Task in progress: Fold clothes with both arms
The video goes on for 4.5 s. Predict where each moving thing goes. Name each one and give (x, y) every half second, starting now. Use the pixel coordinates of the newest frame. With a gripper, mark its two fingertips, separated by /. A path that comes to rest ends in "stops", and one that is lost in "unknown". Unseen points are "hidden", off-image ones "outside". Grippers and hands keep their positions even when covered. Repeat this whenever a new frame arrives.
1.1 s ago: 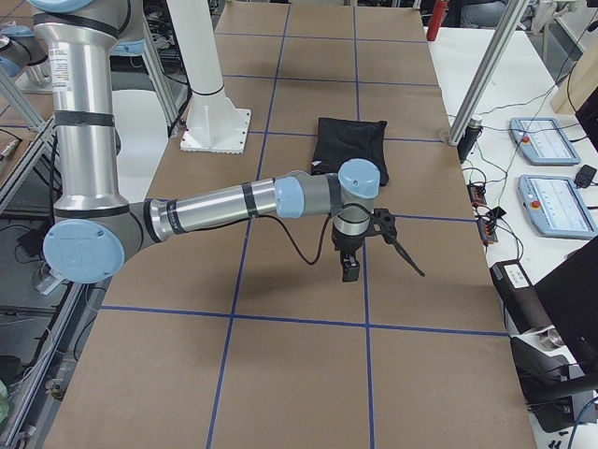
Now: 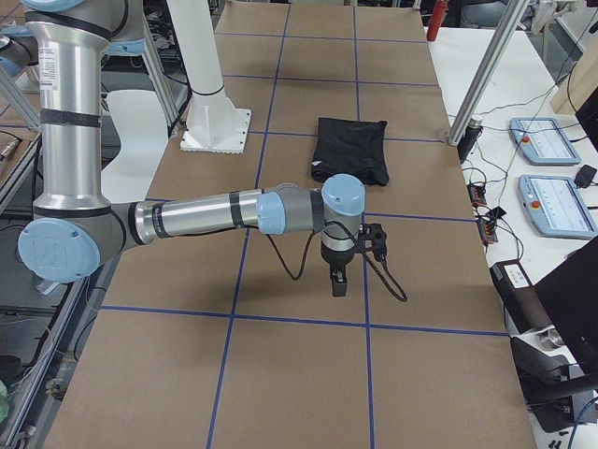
robot's right gripper: (333, 263)/(336, 293) (328, 266)/(329, 297) (312, 283)/(309, 316) (310, 283)/(307, 317) (311, 280)/(307, 314) stops

